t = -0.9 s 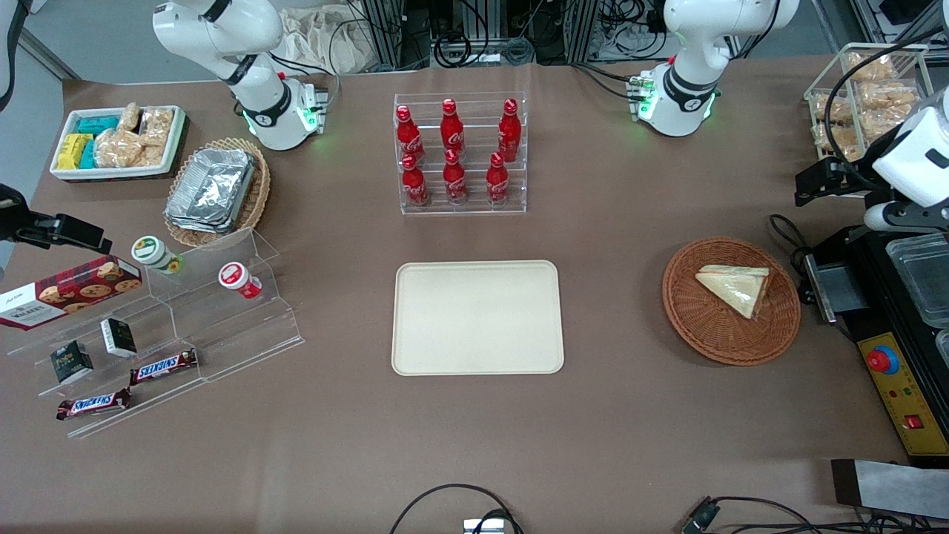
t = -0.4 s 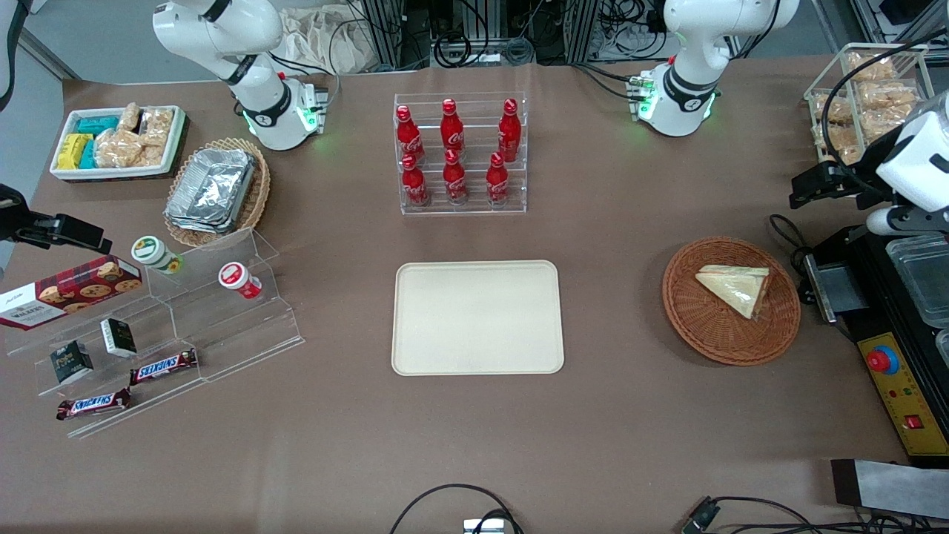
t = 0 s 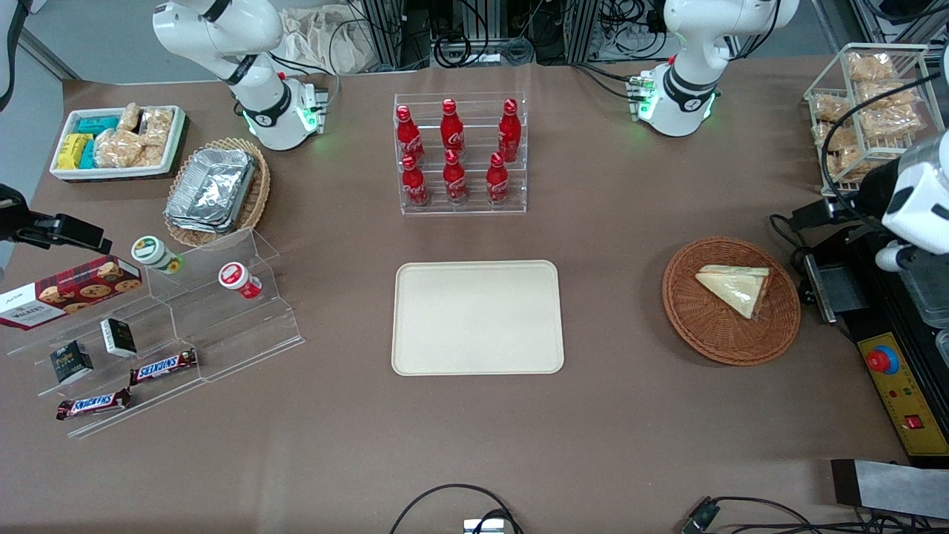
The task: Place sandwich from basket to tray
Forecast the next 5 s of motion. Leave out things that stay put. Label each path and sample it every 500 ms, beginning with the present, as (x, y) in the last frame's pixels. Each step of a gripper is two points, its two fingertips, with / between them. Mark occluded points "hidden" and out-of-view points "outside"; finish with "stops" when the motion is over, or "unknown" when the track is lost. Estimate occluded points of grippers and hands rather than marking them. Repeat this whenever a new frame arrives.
wrapped triangular sandwich: (737, 288) (737, 288) (737, 288) (737, 288) (737, 288) (737, 288) (738, 287) (742, 289) (739, 291) (693, 286) (642, 282)
gripper: (793, 226)/(849, 214) (791, 266)/(833, 247) (768, 271)/(800, 246) (757, 276)/(784, 251) (744, 279)/(769, 255) (742, 285)/(765, 261) (744, 283)/(755, 271) (751, 284)/(756, 279) (749, 286)/(757, 282) (704, 279)/(711, 278) (647, 273)/(654, 272)

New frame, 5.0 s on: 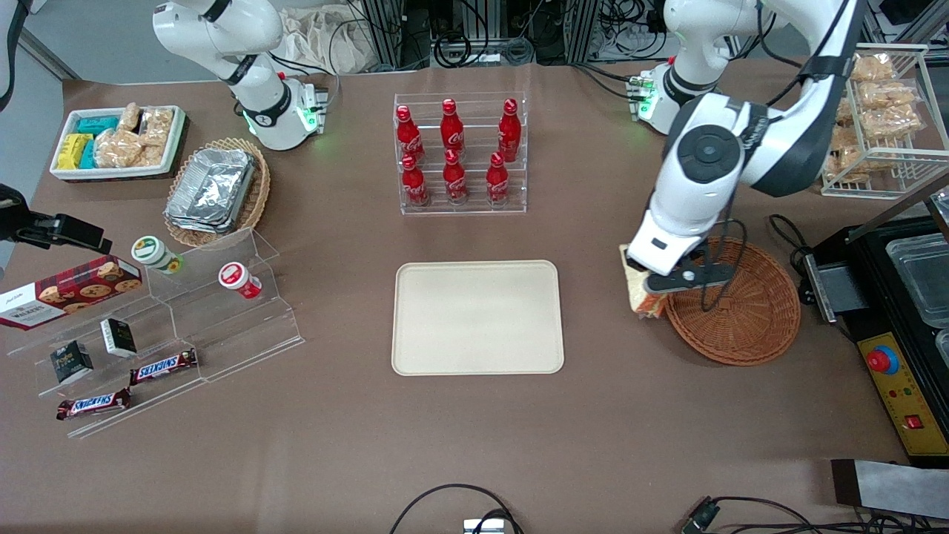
wrapped triangular sandwich: (645, 282) (588, 284) (548, 291) (531, 298) (525, 302) (528, 305) (531, 313) stops
gripper: (651, 273)/(658, 272) (591, 273)/(597, 272) (546, 284)/(553, 283) (532, 293)/(538, 293) (525, 298)/(531, 298) (526, 302)/(535, 302) (526, 312)/(550, 308) (523, 312)/(552, 305) (546, 324)/(589, 309) (582, 333)/(628, 315) (642, 340)/(692, 321)

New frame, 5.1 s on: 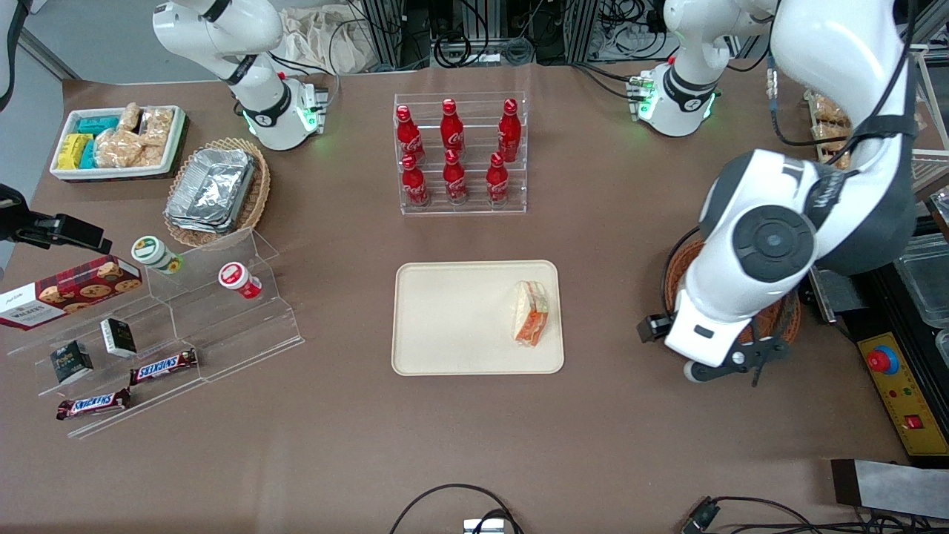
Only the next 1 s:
gripper: (654, 337)/(705, 320) (724, 311)/(780, 299) (787, 251)/(846, 242)

